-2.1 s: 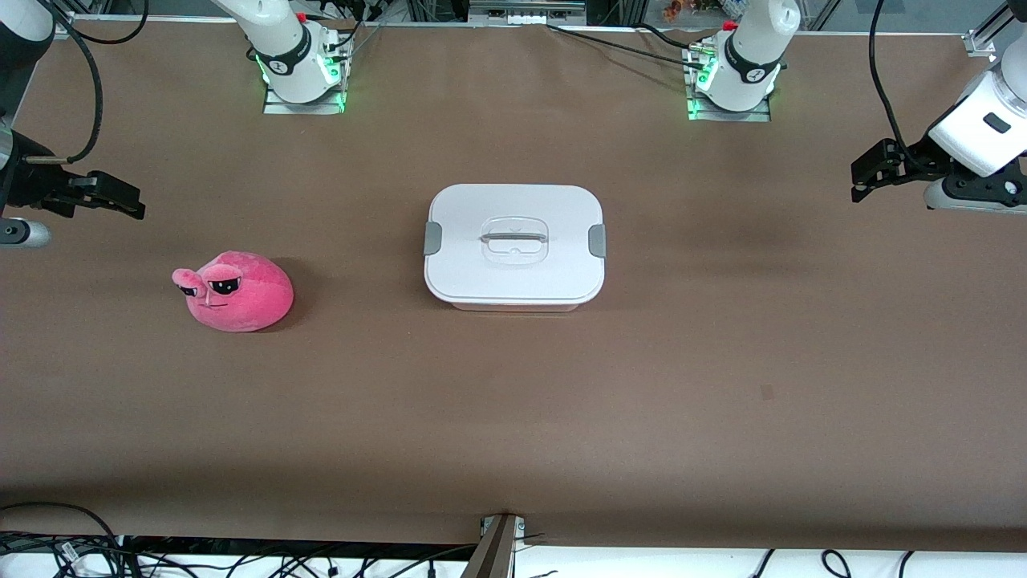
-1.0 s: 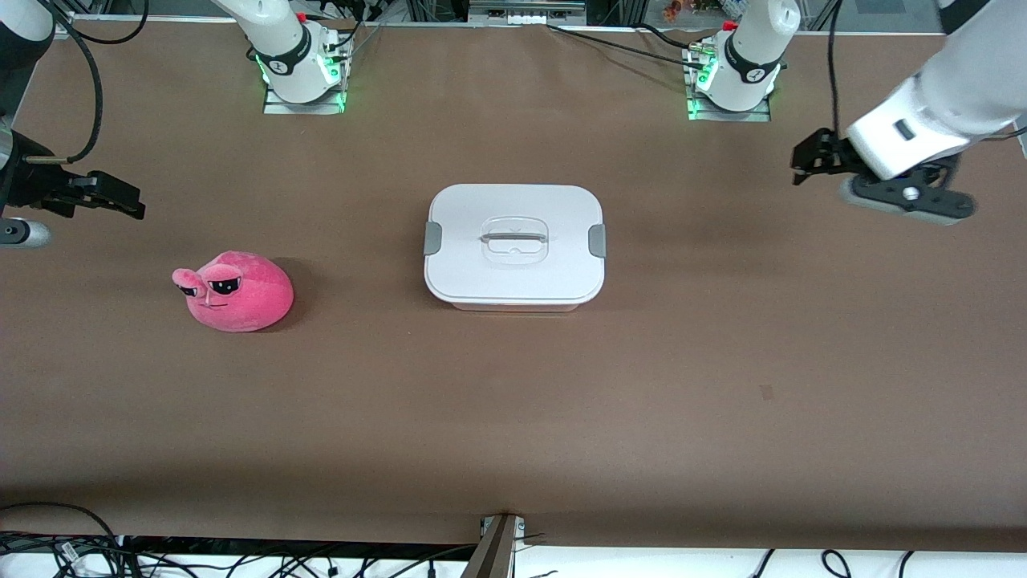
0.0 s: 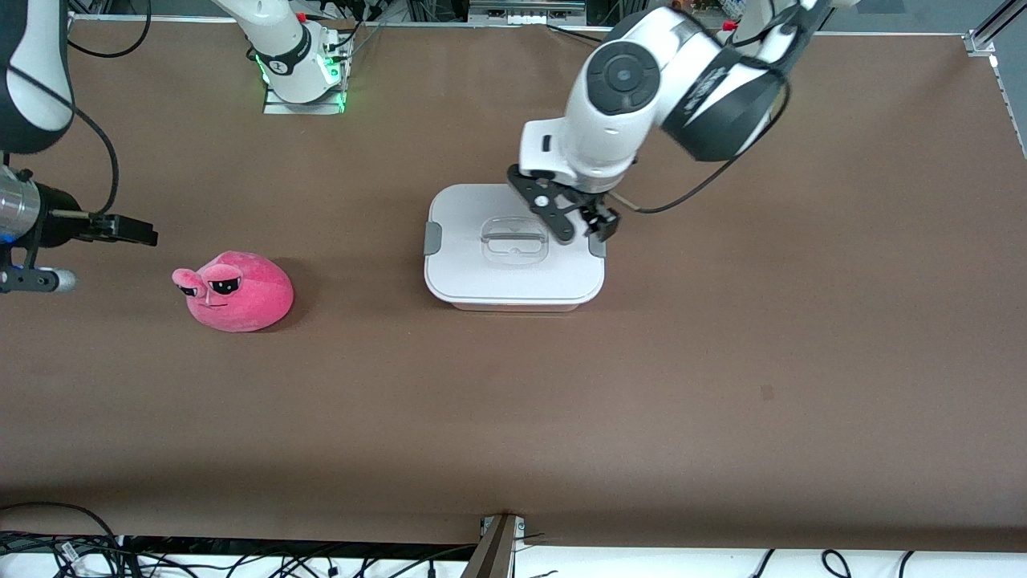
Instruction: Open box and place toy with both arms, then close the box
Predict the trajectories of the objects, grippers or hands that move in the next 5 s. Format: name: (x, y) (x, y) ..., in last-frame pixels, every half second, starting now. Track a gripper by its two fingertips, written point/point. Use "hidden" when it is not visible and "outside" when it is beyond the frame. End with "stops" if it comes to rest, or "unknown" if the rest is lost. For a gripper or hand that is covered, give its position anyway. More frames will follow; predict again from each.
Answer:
white box lid with handle: (513, 244) (513, 244) (513, 244) (513, 244) (514, 243) (530, 223) (610, 217) (747, 253) (800, 265) (810, 267) (812, 267)
pink plush toy: (238, 291) (238, 291) (238, 291) (238, 293) (241, 297) (241, 302) (258, 288) (300, 251) (357, 234) (389, 228) (409, 228)
robot's left gripper: (553, 191)/(587, 231) (510, 208)/(530, 251) (512, 221)/(525, 259) (517, 237)/(519, 245) (518, 235)/(518, 239) (528, 213)/(528, 216) (601, 188)/(602, 192) (764, 242)/(766, 247) (811, 254)/(813, 258) (824, 257)/(826, 262) (824, 257)/(826, 262)
robot's right gripper: (94, 235)/(152, 239) (142, 261)/(192, 261) (165, 253)/(210, 250) (167, 270)/(213, 267) (192, 290)/(226, 285) (210, 294)/(218, 293) (210, 287)/(214, 285) (273, 243)/(277, 240) (350, 213)/(353, 209) (392, 210)/(394, 207) (413, 211)/(415, 208)

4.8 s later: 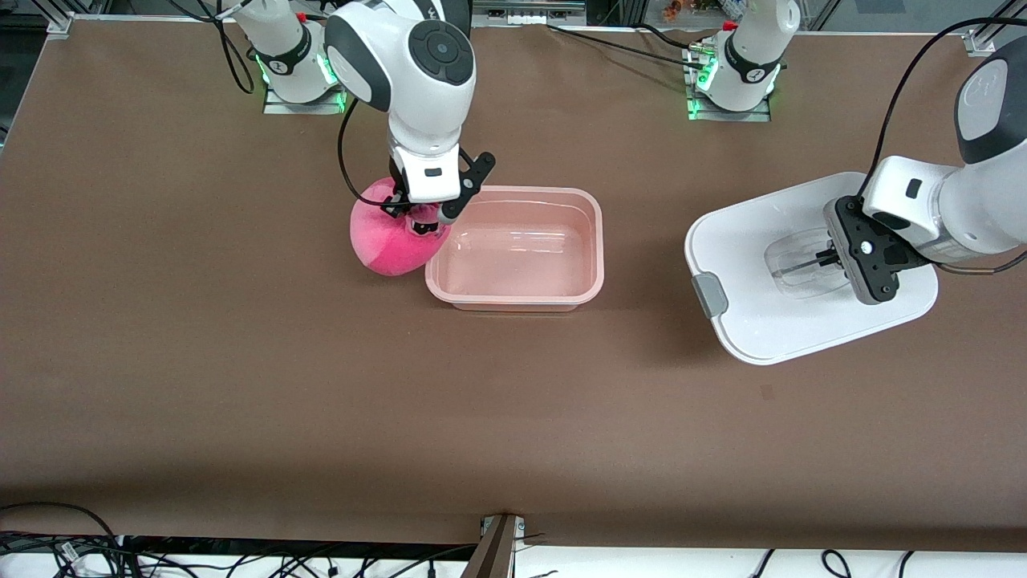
white box lid with handle: (812, 267) (812, 267) (812, 267) (812, 267) (808, 267) (766, 259) (656, 237) (561, 231) (527, 240) (521, 243) (517, 242)
pink plush toy: (398, 228) (422, 228) (459, 240) (499, 251) (521, 246) (534, 247) hidden hidden hidden hidden hidden
robot's left gripper: (824, 257)/(826, 262) (825, 257)/(826, 262) (825, 257)/(826, 262) (824, 257)/(826, 262) (822, 257)/(824, 262) (787, 252)/(789, 257) (660, 220)/(662, 224) (551, 219)/(552, 222) (531, 235)/(532, 238) (524, 233)/(524, 237) (521, 233)/(521, 236)
robot's right gripper: (404, 212)/(407, 209) (423, 211)/(425, 208) (459, 230)/(477, 213) (462, 208)/(502, 180) (389, 231)/(441, 209) (272, 285)/(331, 269) (175, 294)/(233, 291) (109, 284)/(164, 288) (62, 267)/(122, 275) (27, 248)/(91, 258) (12, 210)/(81, 215)

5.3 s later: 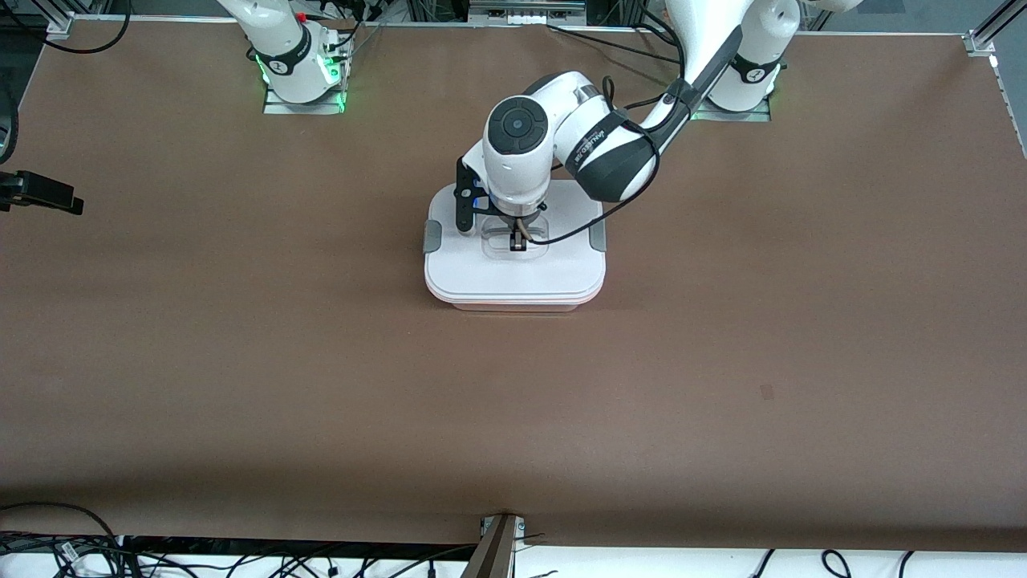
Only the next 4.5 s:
robot's left gripper: (518, 231)/(518, 234) (518, 233)/(518, 237) (519, 234)/(519, 238) (519, 234)/(519, 238) (519, 236)/(519, 239) (519, 223)/(521, 251) (519, 197)/(533, 241) (583, 179)/(618, 221) (725, 226)/(788, 248) (780, 249)/(843, 255)
robot's right gripper: (12, 204)/(79, 207) (53, 185)/(119, 185) stops

